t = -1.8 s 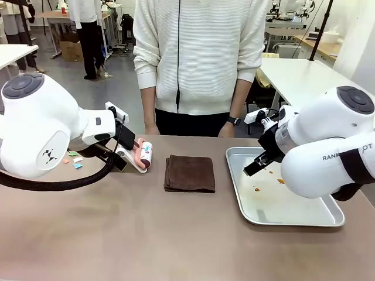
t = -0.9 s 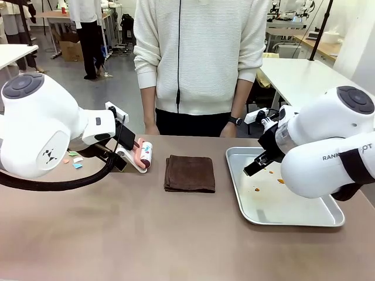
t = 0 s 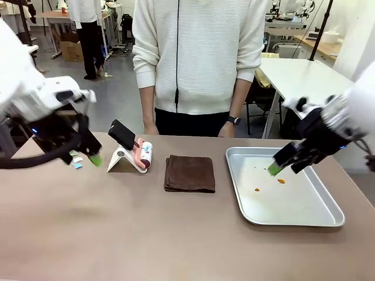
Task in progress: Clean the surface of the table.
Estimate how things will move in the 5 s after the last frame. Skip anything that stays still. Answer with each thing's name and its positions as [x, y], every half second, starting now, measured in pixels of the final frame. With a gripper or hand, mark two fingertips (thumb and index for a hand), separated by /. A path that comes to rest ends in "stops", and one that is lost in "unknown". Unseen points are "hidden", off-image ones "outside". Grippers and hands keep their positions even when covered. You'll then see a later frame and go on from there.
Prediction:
robot's left gripper: [100, 165]/[73, 163] [39, 115]/[18, 132] outside outside outside outside [24, 75]/[9, 98] [82, 91]/[64, 108] [106, 104]/[87, 117] [116, 114]/[96, 123] [117, 116]/[98, 126]
robot's right gripper: [293, 171]/[271, 171] [340, 142]/[328, 121] outside outside outside outside [362, 136]/[349, 118] [260, 150]/[238, 142] [225, 177]/[201, 167] [223, 177]/[199, 167] [222, 178]/[198, 168]

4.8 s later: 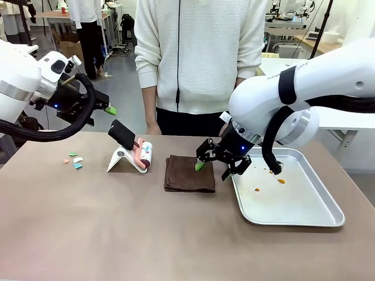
pink lint roller with black handle: [132, 145] [132, 145] [132, 145] [132, 145] [132, 145] [132, 145] [134, 144] [135, 142] [132, 138] [124, 129] [115, 120]
brown cloth: [190, 174] [190, 174] [190, 174] [190, 174] [190, 174] [190, 174] [190, 174] [189, 174] [189, 172] [189, 168] [189, 163]
robot's left gripper: [115, 114]/[96, 123] [120, 125]/[102, 137] [120, 123]/[102, 138] [126, 120]/[109, 136] [124, 121]/[108, 137] [122, 128]/[118, 132] [122, 130]/[121, 131] [124, 129]/[120, 133] [124, 129]/[121, 133] [121, 119]/[118, 123] [100, 104]/[98, 110]
robot's right gripper: [222, 179]/[197, 169] [219, 171]/[195, 161] [215, 169]/[192, 160] [218, 176]/[194, 168] [216, 177]/[193, 170] [214, 178]/[199, 174] [211, 178]/[201, 175] [206, 178]/[205, 177] [206, 178]/[204, 177] [195, 163]/[193, 162] [189, 145]/[189, 144]

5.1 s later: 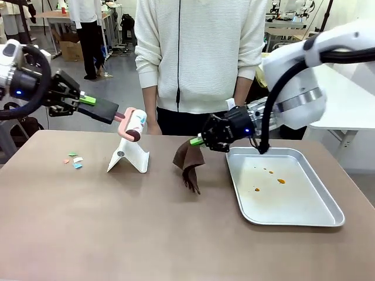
pink lint roller with black handle: [114, 118] [63, 115] [25, 115] [12, 119] [14, 128] [16, 137] stops
brown cloth: [189, 162] [231, 169] [290, 140] [355, 194] [355, 193] [354, 192] [354, 191] [354, 191] [354, 191] [353, 189] [339, 179]
hand on the right: outside [220, 136]/[226, 143] [220, 136]/[225, 143] [220, 136]/[225, 143] [219, 136]/[224, 142] [219, 136]/[224, 142] [212, 133]/[215, 139] [236, 118]/[252, 126] [243, 118]/[268, 133] [242, 119]/[269, 136] [241, 119]/[267, 136]
robot's left gripper: [95, 103]/[93, 109] [36, 101]/[37, 108] outside outside outside outside stops
robot's right gripper: [192, 146]/[192, 145] [237, 150]/[237, 149] [311, 115]/[311, 114] [373, 173]/[374, 171] [374, 174]/[374, 173] [374, 175]/[374, 173] [374, 175]/[374, 173] [374, 175]/[374, 173] [374, 175]/[374, 173] [373, 174]/[373, 173] [361, 153]/[361, 151]

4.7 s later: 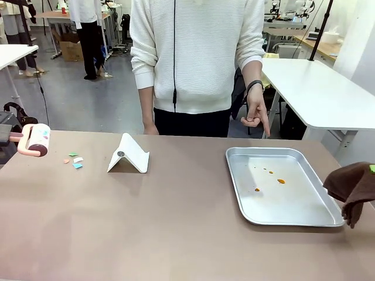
brown cloth: [352, 188] [330, 173] [314, 167] [306, 175] [298, 183] [292, 181] [279, 179] [266, 181] [260, 182] [264, 178] [278, 175]
hand on the left: [158, 139]/[153, 145] [157, 139]/[152, 145] [157, 139]/[151, 145] [155, 139]/[150, 145] [154, 139]/[149, 145] [152, 139]/[147, 145] [147, 140]/[142, 146] [145, 143]/[141, 149] [145, 146]/[141, 152] [149, 141]/[144, 147] [159, 138]/[154, 145]
hand on the right: [241, 119]/[268, 136] [240, 119]/[266, 136] [238, 119]/[263, 136] [237, 119]/[261, 136] [235, 119]/[259, 136] [228, 122]/[248, 137] [214, 136]/[219, 141] [220, 138]/[224, 142] [224, 142]/[228, 148] [223, 140]/[228, 146] [228, 139]/[233, 146]
robot's right gripper: [371, 170]/[371, 169] [347, 145]/[347, 144] [323, 158]/[323, 157] [309, 170]/[309, 170] [295, 175]/[294, 175] [278, 172]/[278, 172] [263, 175]/[263, 175] [248, 180]/[248, 179] [247, 185]/[247, 184] [256, 180]/[255, 180] [269, 175]/[268, 175]

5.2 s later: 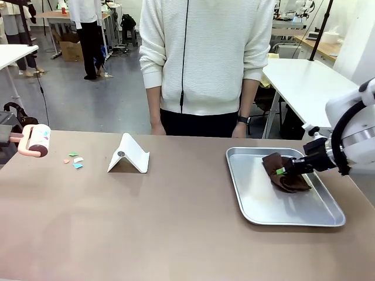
brown cloth: [285, 173] [292, 173] [294, 173] [307, 166] [320, 159] [343, 157] [372, 163] stops
robot's right gripper: [278, 174]/[277, 174] [284, 173]/[283, 173] [281, 168]/[281, 167] [283, 157]/[282, 156] [300, 143]/[300, 142] [372, 130]/[372, 128] outside stops

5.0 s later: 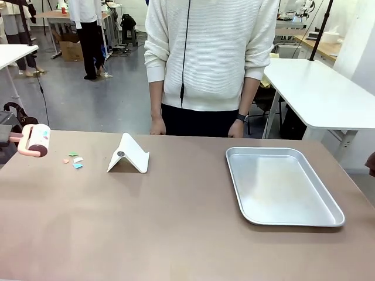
pink lint roller with black handle: [16, 139] [19, 146] [21, 151] [25, 152] [36, 150] [52, 147] [65, 146] [74, 144] [68, 135] [44, 122] [29, 125]
green paper scrap: [73, 155] [73, 155] [73, 155] [73, 155] [73, 155] hidden hidden [94, 141] [88, 138] [72, 122] [61, 123]
blue paper scrap: [77, 166] [77, 166] [77, 166] [77, 166] [77, 166] [78, 166] [85, 160] [96, 151] hidden hidden [45, 145]
robot's left gripper: outside outside [0, 140]/outside [5, 139]/[1, 143] [15, 139]/[11, 143] [37, 136]/[33, 141] [53, 135]/[50, 139] [61, 133]/[58, 137] [52, 124]/[49, 129] [16, 105]/[15, 111] outside

